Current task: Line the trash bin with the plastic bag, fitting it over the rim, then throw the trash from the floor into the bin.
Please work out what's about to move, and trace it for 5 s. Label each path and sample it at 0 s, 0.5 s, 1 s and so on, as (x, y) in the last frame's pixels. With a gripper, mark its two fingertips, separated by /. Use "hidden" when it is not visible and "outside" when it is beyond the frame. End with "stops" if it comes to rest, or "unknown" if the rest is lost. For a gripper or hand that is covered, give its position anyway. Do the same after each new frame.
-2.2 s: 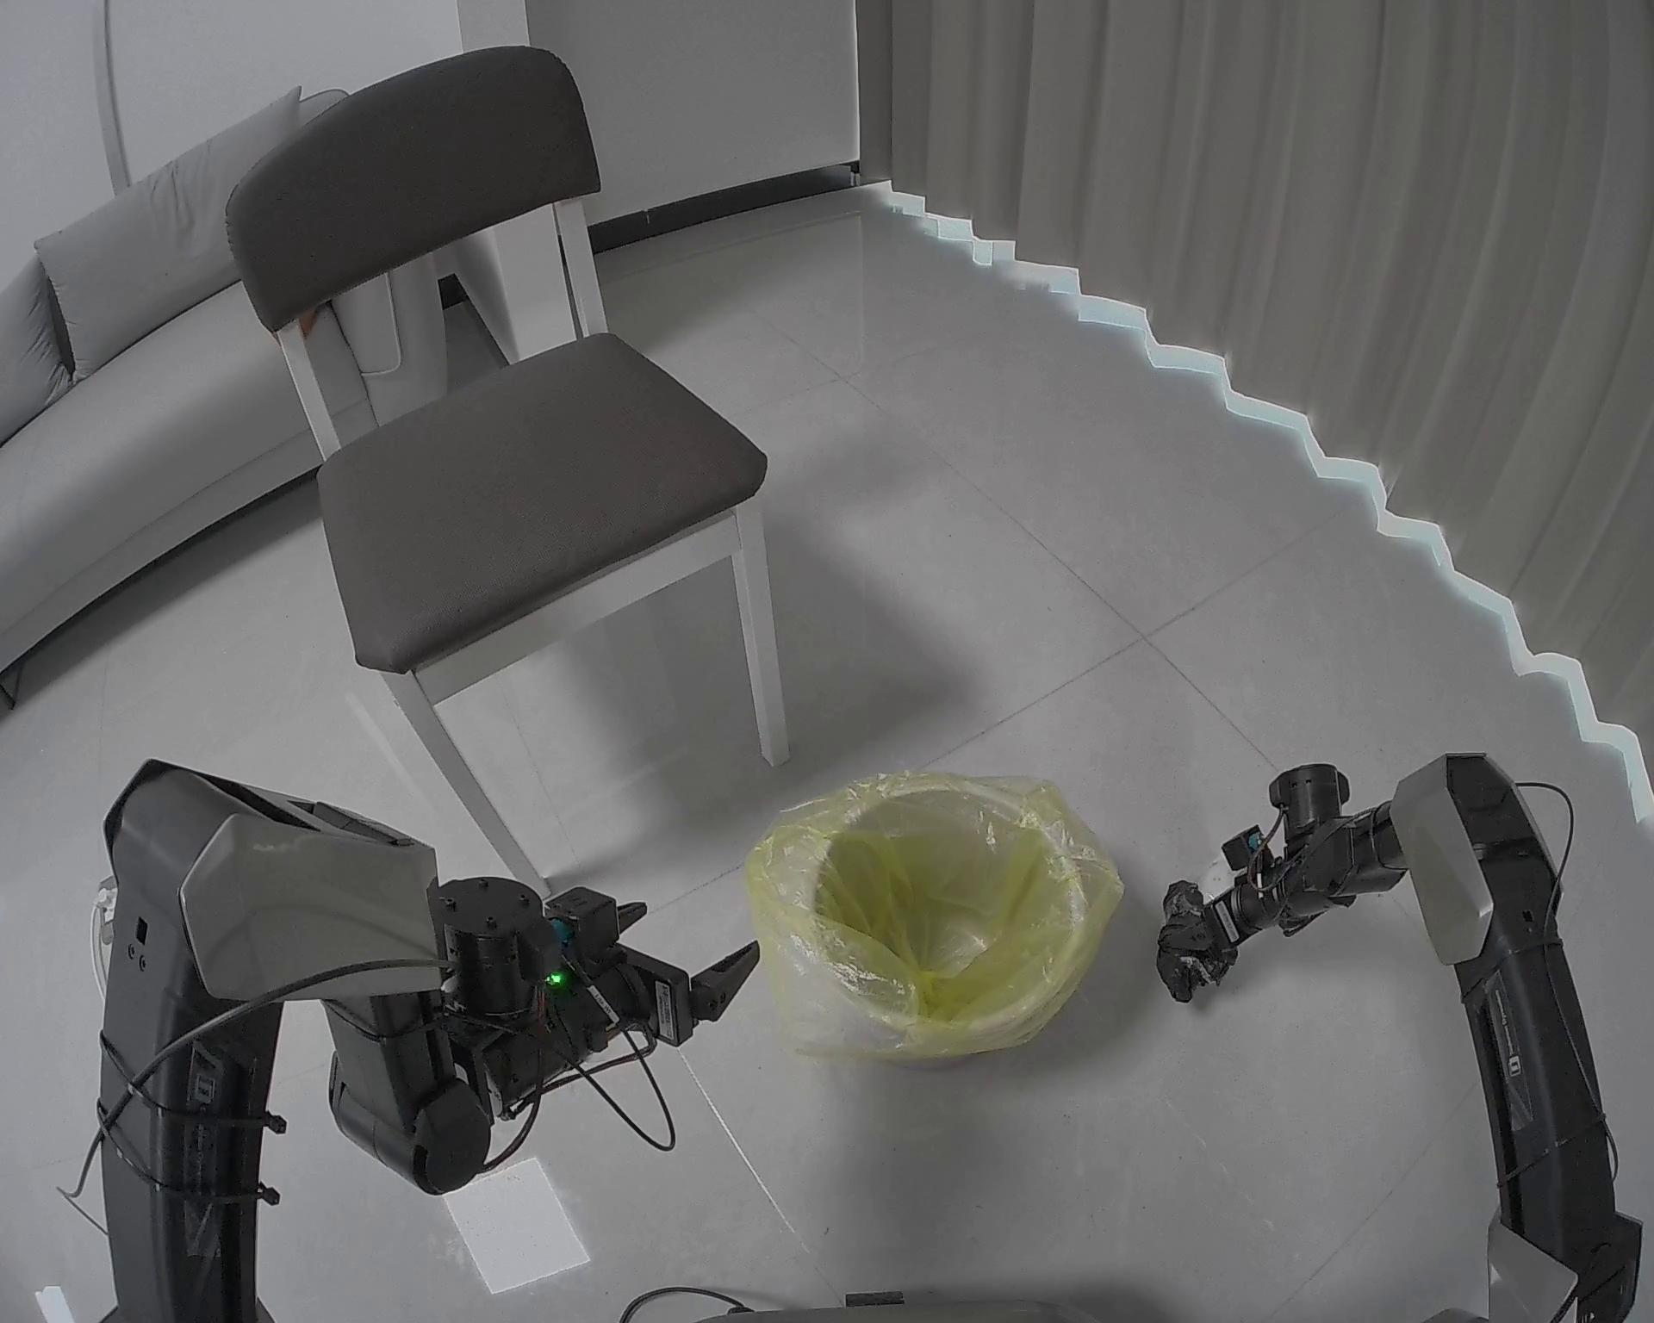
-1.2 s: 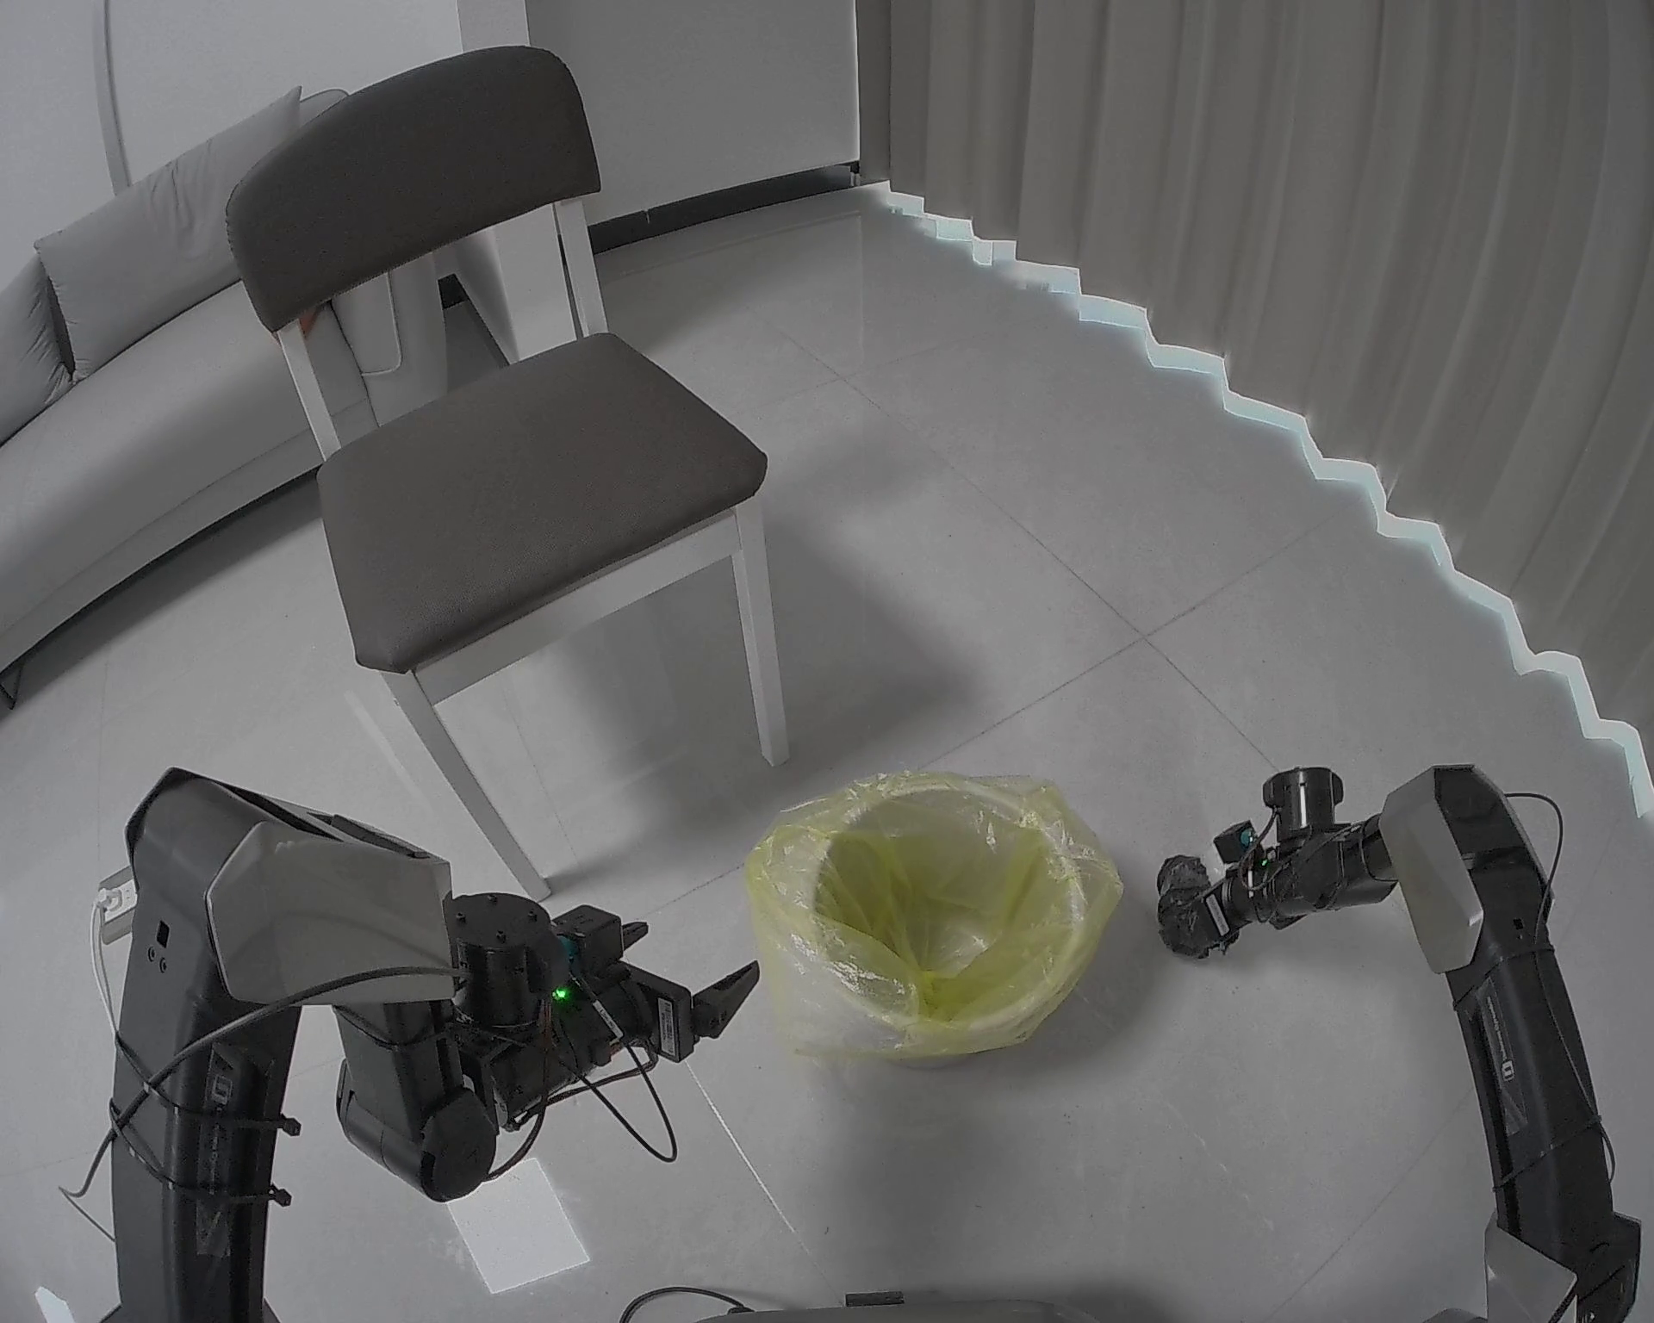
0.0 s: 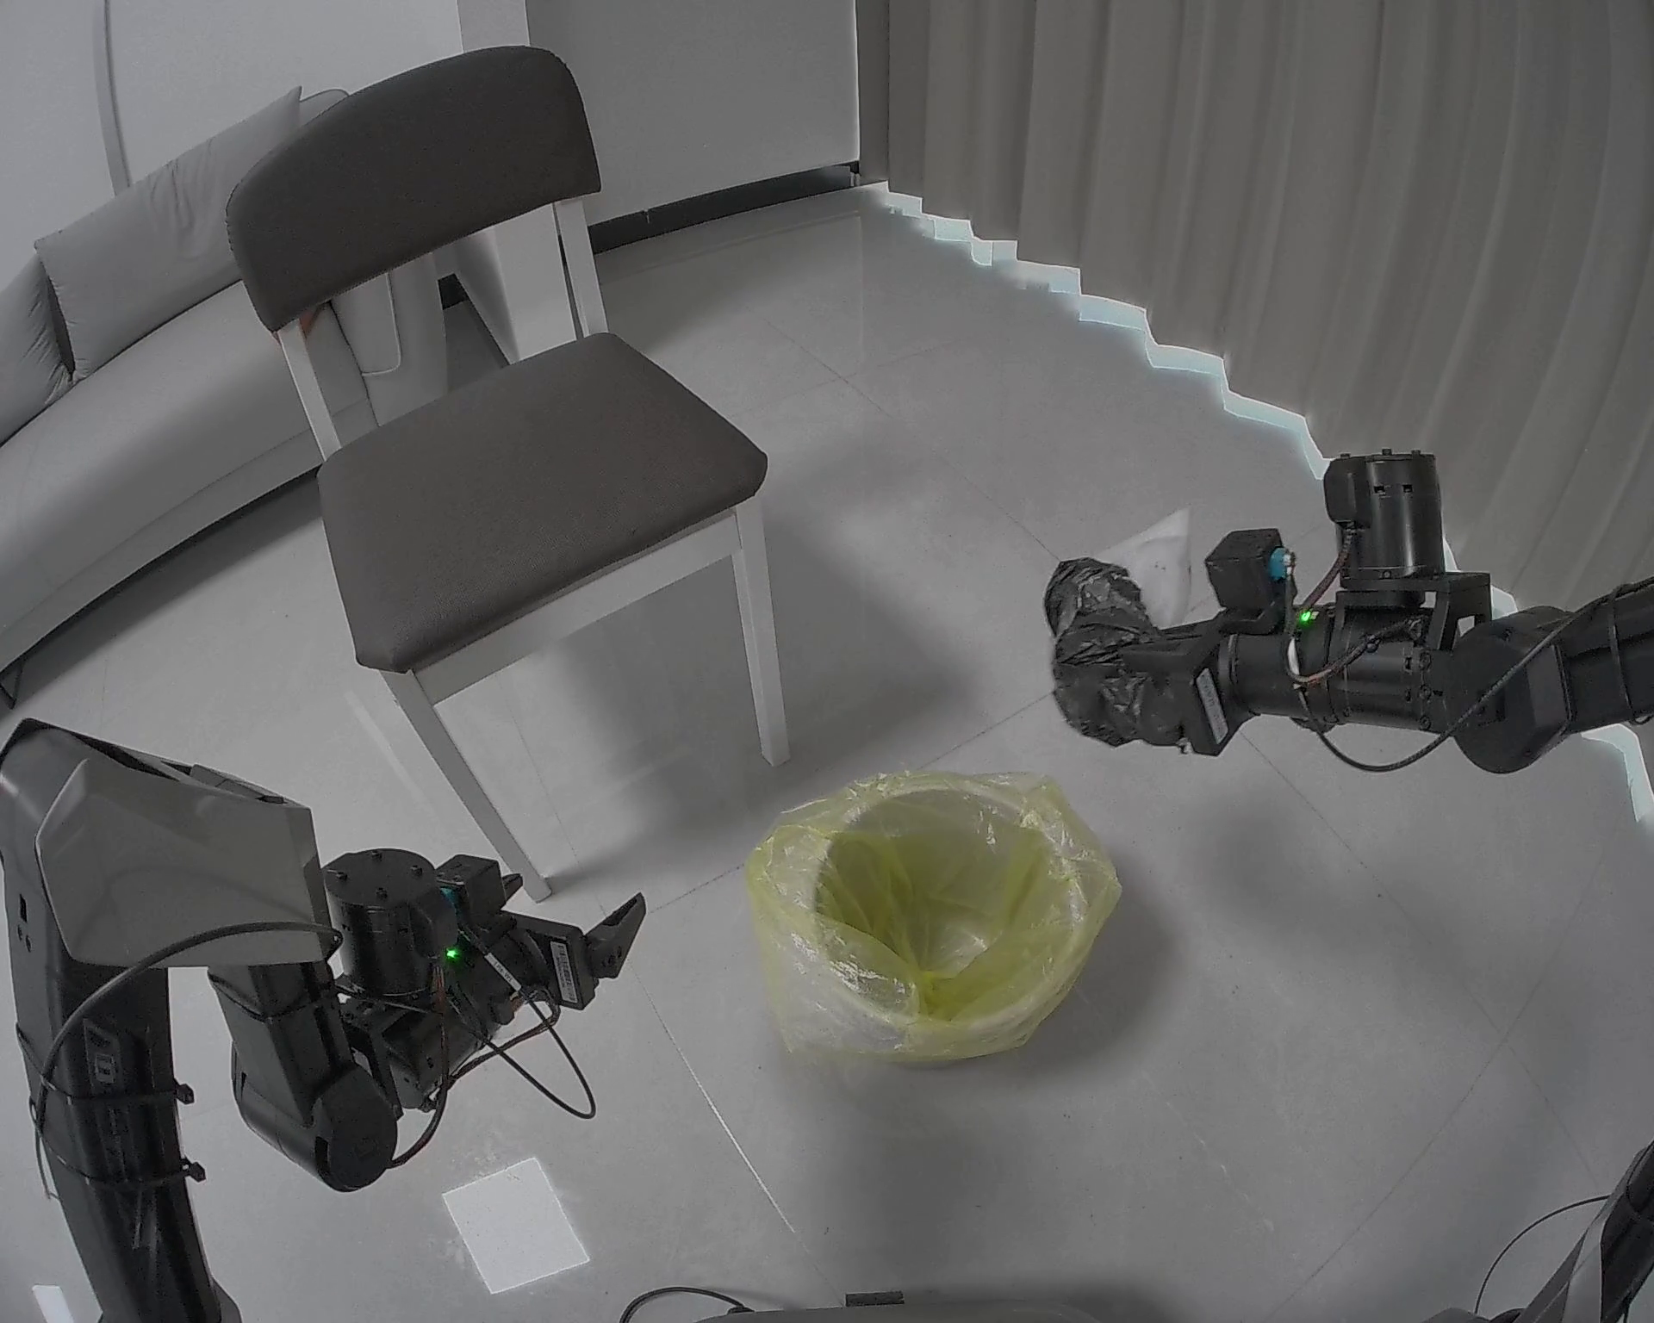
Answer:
crumpled black and white trash: (1116, 636) (998, 761) (943, 864) (941, 935) (942, 956) (941, 953) (942, 950) (945, 949) (946, 947) stops
robot's left gripper: (524, 885)/(640, 909) (521, 885)/(642, 908) (522, 886)/(647, 913) (529, 894)/(654, 922) (543, 905)/(666, 931) (549, 912)/(671, 938) (549, 916)/(670, 941) (552, 917)/(672, 940) (553, 917)/(674, 940) (561, 890)/(680, 909) (605, 844)/(715, 859)
robot's right gripper: (1123, 653)/(1127, 649) (982, 788)/(986, 783) (942, 877)/(946, 873) (908, 935)/(983, 856) (1021, 871)/(1098, 804) (1088, 880)/(1162, 820) (1083, 887)/(1153, 835) (1084, 846)/(1155, 795) (1089, 843)/(1159, 793) (1070, 861)/(1137, 813) (1093, 873)/(1159, 827)

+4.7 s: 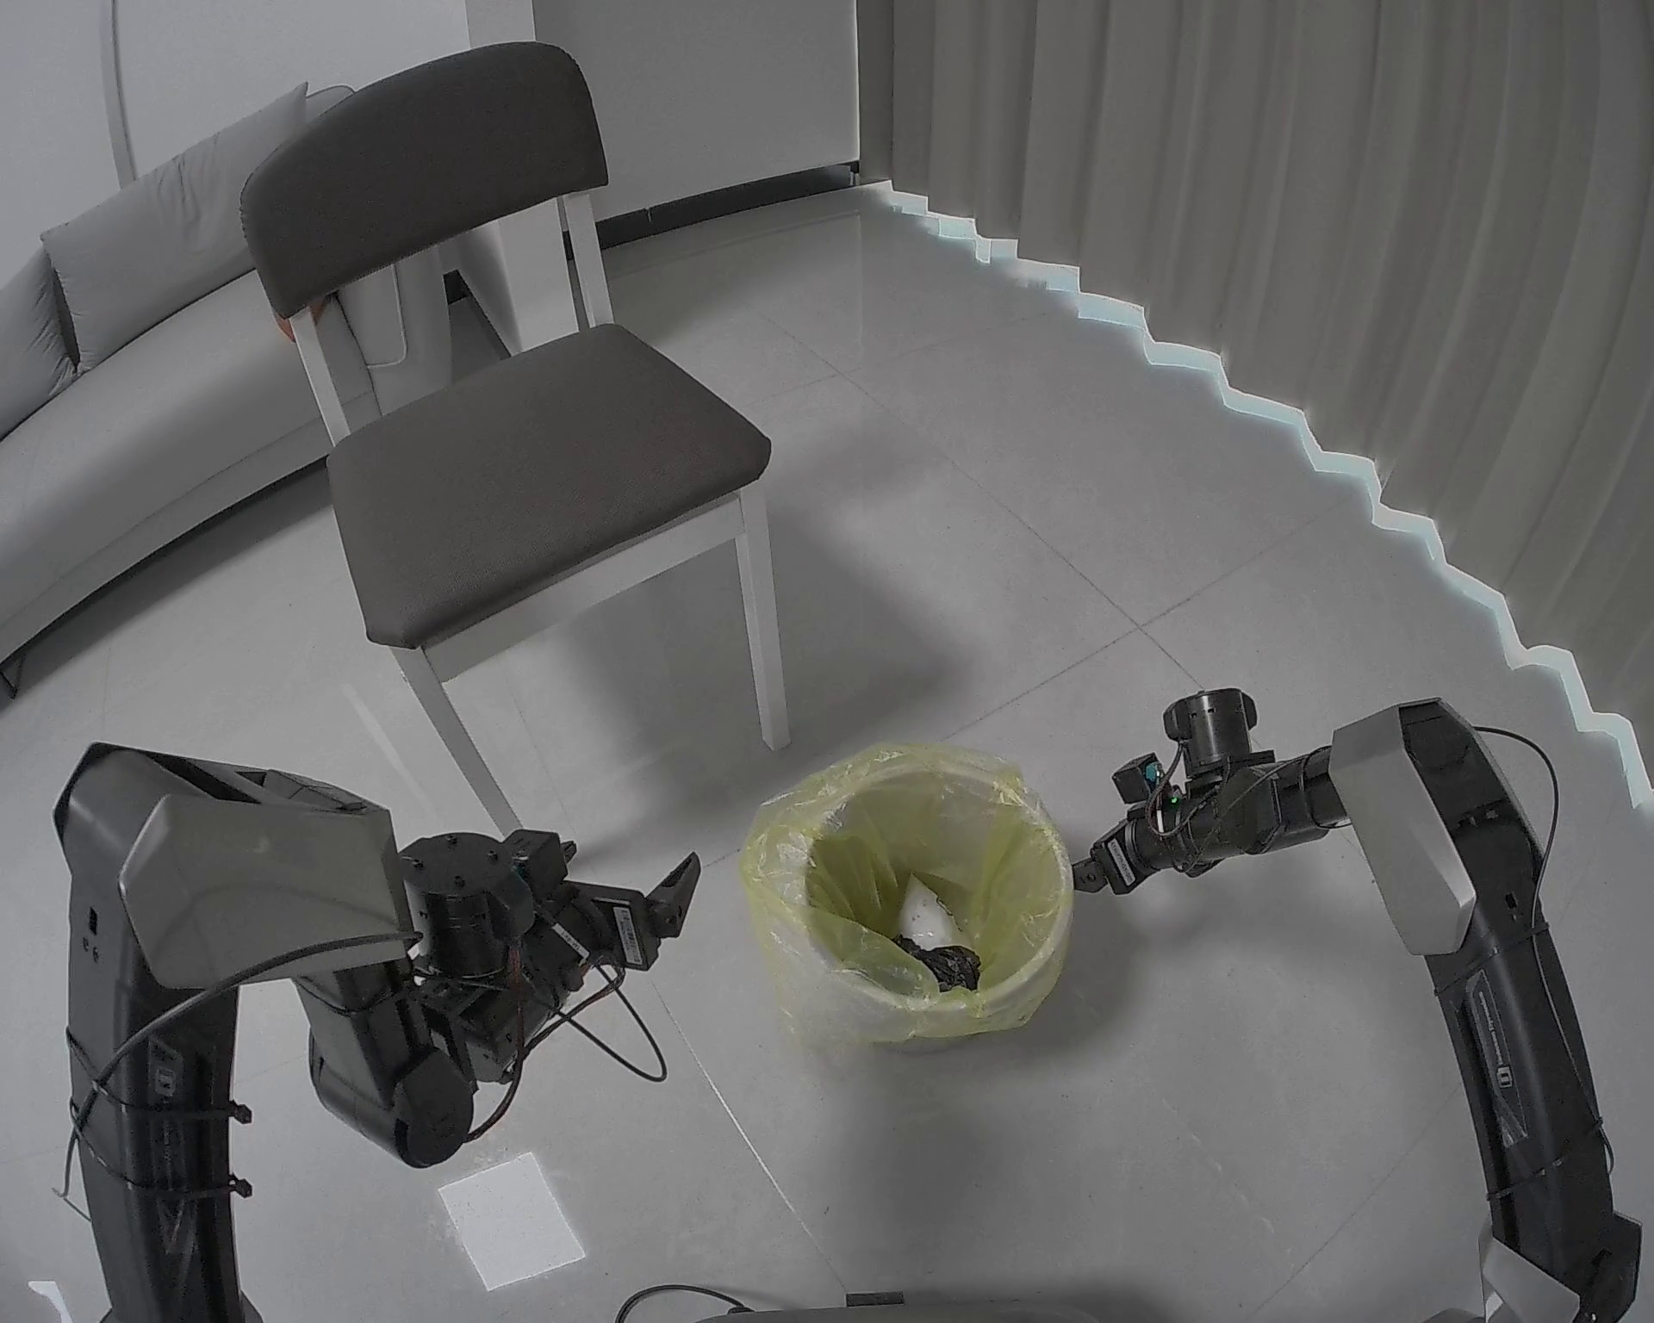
robot's left gripper: (578, 852)/(695, 868) (625, 853)/(731, 869) (680, 851)/(778, 868) (706, 827)/(799, 848) (692, 840)/(786, 862) (620, 794)/(729, 823) (514, 668)/(650, 699) (211, 601)/(339, 617) outside/(41, 863) (64, 1081)/(170, 1127) (27, 1099)/(111, 1102)
robot's right gripper: (1057, 873)/(1123, 826) (1140, 857)/(1208, 812) (1258, 826)/(1326, 771) (1283, 811)/(1351, 749) (1289, 805)/(1357, 744) (1297, 810)/(1366, 752) (1334, 780)/(1407, 722) (1481, 701)/(1558, 645) (1632, 985)/outside (1510, 1217)/(1604, 1064) (1513, 1185)/(1614, 1054)

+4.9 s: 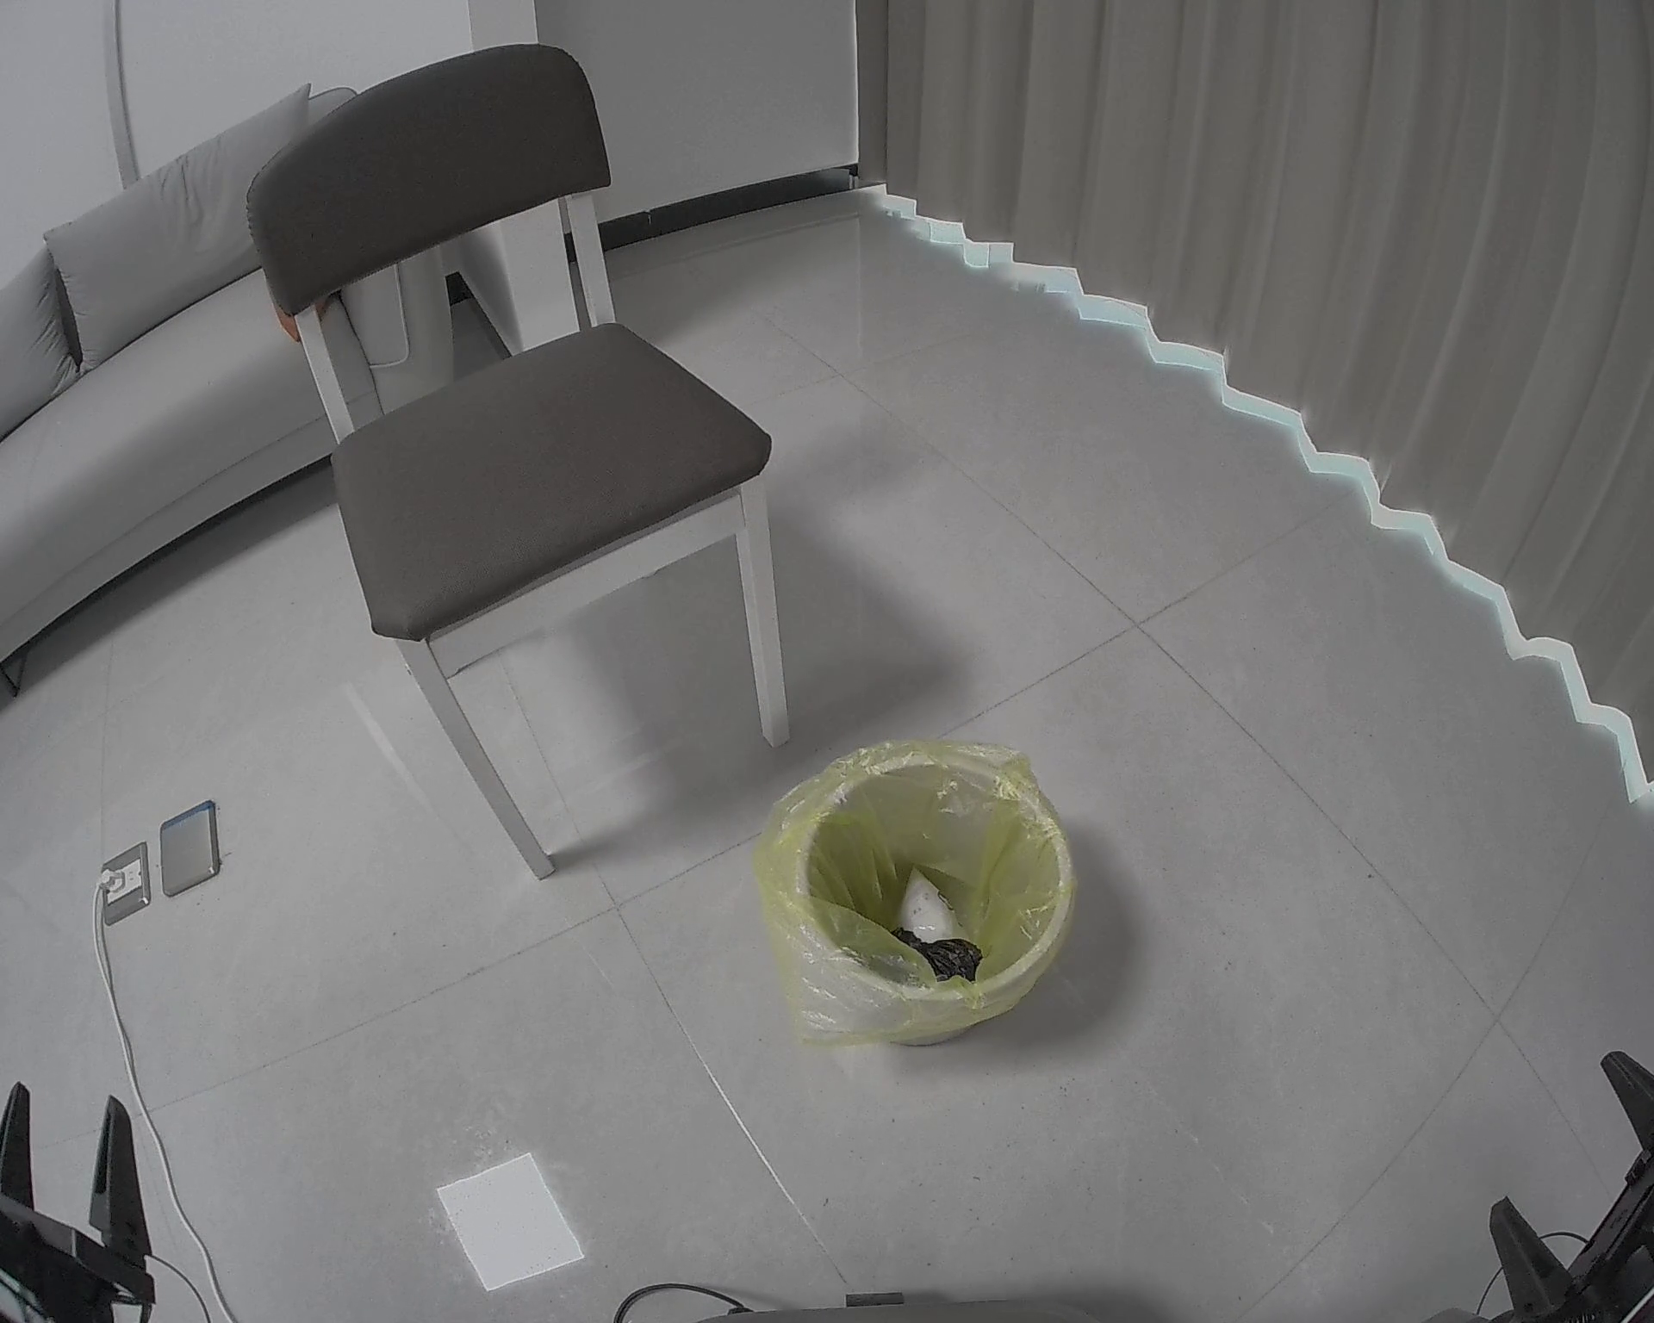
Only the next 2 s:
crumpled black and white trash: (936, 935) (938, 981) (941, 1026) (944, 1052) (946, 1067)
yellow plastic bag: (915, 894) (919, 937) (923, 979) (926, 1005) (928, 1021)
robot's right gripper: (1508, 1196)/(1608, 1060) (1549, 1126)/(1645, 1033) (1554, 1121)/(1645, 1035) (1578, 1089)/outside (1571, 1096)/outside

